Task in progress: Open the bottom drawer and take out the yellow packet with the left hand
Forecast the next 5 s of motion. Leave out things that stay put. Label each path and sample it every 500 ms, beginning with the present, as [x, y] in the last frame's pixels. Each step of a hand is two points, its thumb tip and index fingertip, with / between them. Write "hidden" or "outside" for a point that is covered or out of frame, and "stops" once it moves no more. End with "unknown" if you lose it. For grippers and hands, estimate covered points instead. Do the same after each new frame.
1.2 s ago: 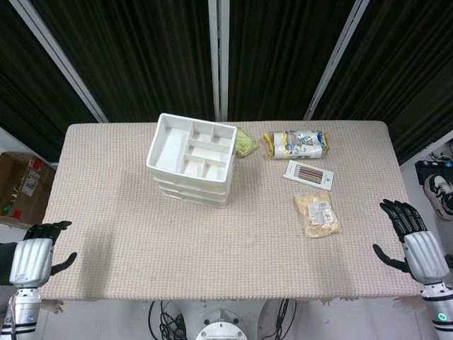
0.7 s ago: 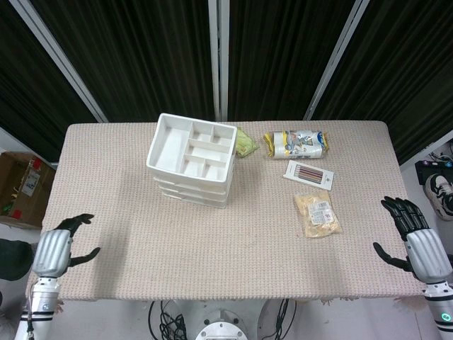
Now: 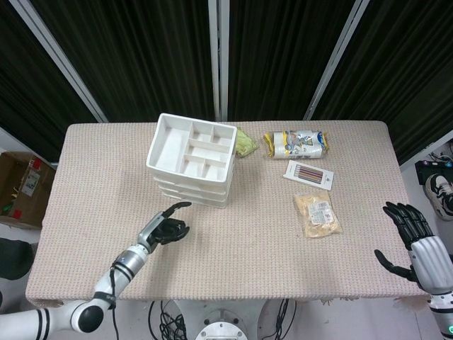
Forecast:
clear plastic drawer: [197, 181] [197, 181] [197, 181] [198, 182] [199, 184] [199, 191] [199, 191] [199, 191] [199, 191] [199, 206] [198, 215]
small yellow packet: hidden hidden hidden hidden hidden [200, 201] [200, 201] [200, 201] [200, 201] [201, 217] [201, 227]
pink round cap: hidden hidden hidden hidden hidden [186, 201] [186, 201] [186, 201] [186, 201] [185, 217] [186, 229]
red binder clip: hidden hidden hidden hidden hidden hidden hidden hidden hidden [219, 216] [219, 227]
left robot hand: [188, 227]/[191, 203] [204, 225]/[200, 205] [207, 220]/[202, 203] [206, 217]/[203, 203] [204, 216]/[205, 204] [203, 224]/[205, 211] [197, 237]/[195, 213] [187, 228]/[190, 201] [191, 227]/[195, 205] [191, 241]/[195, 225] [191, 248]/[197, 230]
right robot hand: [376, 251]/[384, 208] [376, 253]/[384, 210] [380, 254]/[389, 211] [380, 253]/[390, 210] [379, 252]/[388, 209] [377, 252]/[386, 210] [378, 253]/[386, 210] [382, 254]/[391, 212] stops

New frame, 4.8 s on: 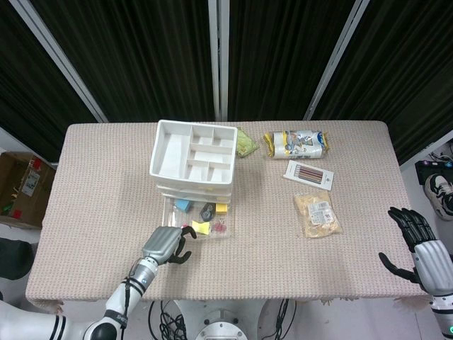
small yellow packet: [201, 227] [201, 227] [201, 227] [201, 227] [202, 227] [204, 227] [206, 226] [208, 226] [210, 227] [219, 234] [241, 253]
left robot hand: [190, 252]/[195, 237] [192, 242]/[200, 219] [191, 233]/[202, 211] [196, 228]/[205, 213] [199, 230]/[209, 215] [199, 230]/[211, 216] [202, 229]/[211, 217] [204, 229]/[211, 219] [206, 229]/[213, 220] [210, 237]/[221, 225] [210, 259]/[231, 236]
right robot hand: [380, 254]/[389, 212] [386, 253]/[396, 211] [388, 253]/[398, 212] [389, 254]/[399, 212] [391, 254]/[401, 212] stops

